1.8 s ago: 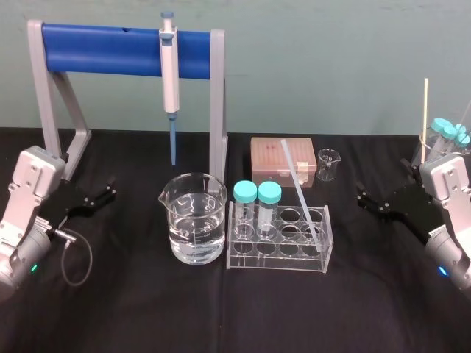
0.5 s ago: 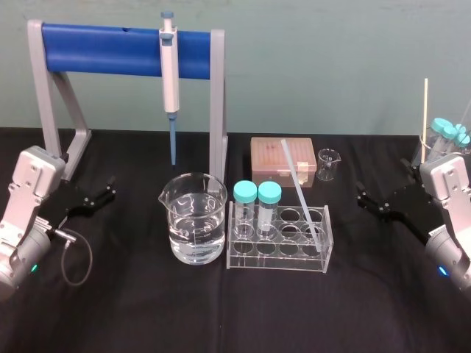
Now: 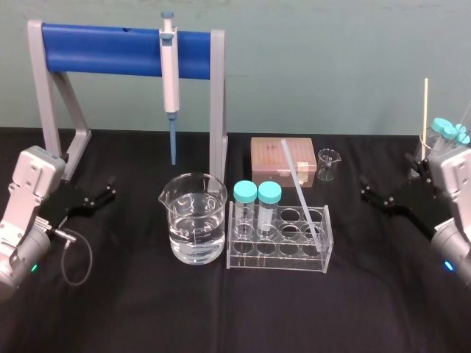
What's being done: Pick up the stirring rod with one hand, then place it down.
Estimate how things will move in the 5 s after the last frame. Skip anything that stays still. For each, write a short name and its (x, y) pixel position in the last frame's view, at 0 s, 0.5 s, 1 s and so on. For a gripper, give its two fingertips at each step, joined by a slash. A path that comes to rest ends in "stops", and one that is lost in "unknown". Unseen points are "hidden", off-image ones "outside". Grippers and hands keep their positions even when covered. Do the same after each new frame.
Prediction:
robot's right gripper: (360, 176)/(401, 157) (342, 159)/(381, 142) (307, 170)/(341, 149) (287, 171)/(319, 148) (277, 172)/(309, 149) (275, 174)/(306, 153) (271, 175)/(302, 153) (273, 174)/(300, 154) (280, 168)/(294, 158) (288, 165)/(291, 163) (289, 163)/(292, 160)

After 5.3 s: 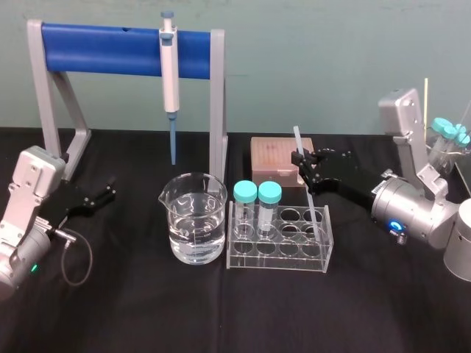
white stirring rod: (307, 184) (310, 168) (331, 131) (362, 90) (361, 96) (359, 99) stops
robot's right gripper: (290, 154)/(294, 152) (298, 141)/(301, 139) (318, 86)/(321, 84) (355, 55)/(359, 54) (354, 61)/(358, 59) (351, 64)/(355, 63) stops

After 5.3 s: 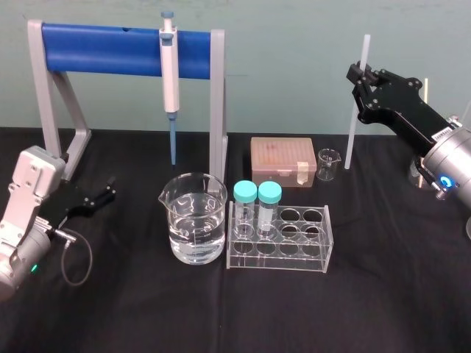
white stirring rod: (357, 101) (347, 108) (338, 114) (329, 127) (322, 146) (314, 164) (311, 175) (311, 182) (312, 188) stops
robot's right gripper: (349, 67)/(353, 65) (348, 66)/(352, 65) (340, 73)/(344, 71) (305, 99)/(309, 97) (298, 123)/(302, 121) (297, 137)/(301, 136) (299, 148)/(302, 146) (298, 152)/(301, 151) (299, 159)/(302, 157) (298, 164)/(302, 162) (297, 163)/(302, 160)

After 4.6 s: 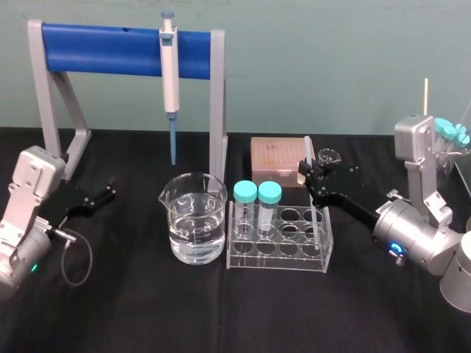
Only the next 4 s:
robot's right gripper: (298, 164)/(302, 162) (295, 163)/(303, 159) (285, 167)/(309, 153) (289, 158)/(324, 140) (356, 135)/(398, 126) (356, 157)/(397, 150) stops

